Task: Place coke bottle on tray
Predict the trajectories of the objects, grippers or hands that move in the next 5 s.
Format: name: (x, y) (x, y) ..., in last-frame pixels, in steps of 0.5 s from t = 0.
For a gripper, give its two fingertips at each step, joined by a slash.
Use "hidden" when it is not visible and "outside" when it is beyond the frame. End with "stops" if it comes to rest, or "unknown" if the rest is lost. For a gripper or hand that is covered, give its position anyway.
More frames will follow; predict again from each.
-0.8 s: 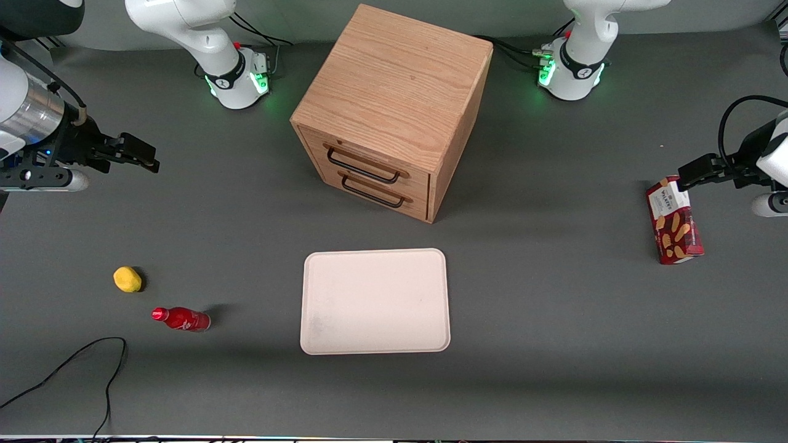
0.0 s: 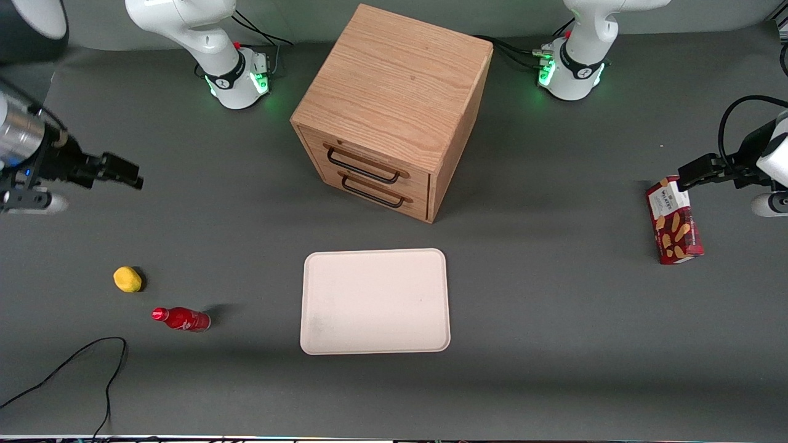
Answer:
red coke bottle: (182, 319) (182, 319) (182, 319) (182, 319) (182, 319) (182, 319) (182, 319) (176, 315) (164, 292) (191, 288) (248, 302)
gripper: (95, 183)/(140, 184) (95, 244)/(140, 245) (113, 290)/(156, 290) (126, 312)/(164, 312) (140, 316)/(176, 316) (150, 317)/(185, 317) (164, 316)/(180, 316) (157, 317)/(171, 317) (138, 290)/(154, 288) (163, 274)/(181, 270) (263, 302)/(280, 297)

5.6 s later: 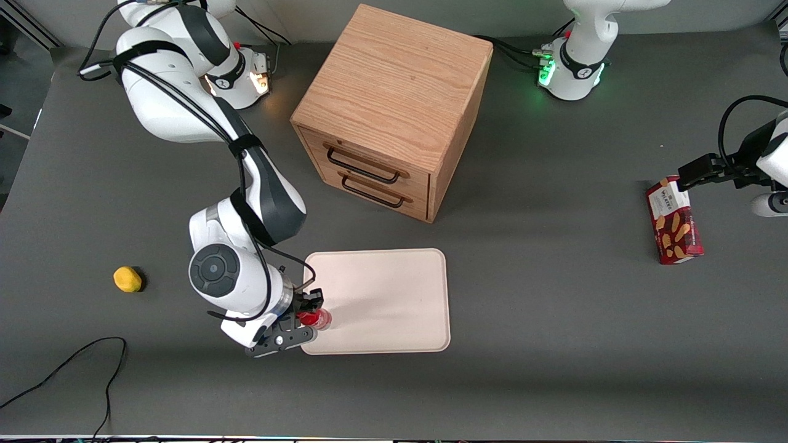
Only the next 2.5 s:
gripper: (298, 314)/(313, 310) (303, 319)/(318, 314) (294, 327)/(327, 318) (254, 313)/(295, 304) (165, 253)/(206, 253) (107, 209)/(147, 209)

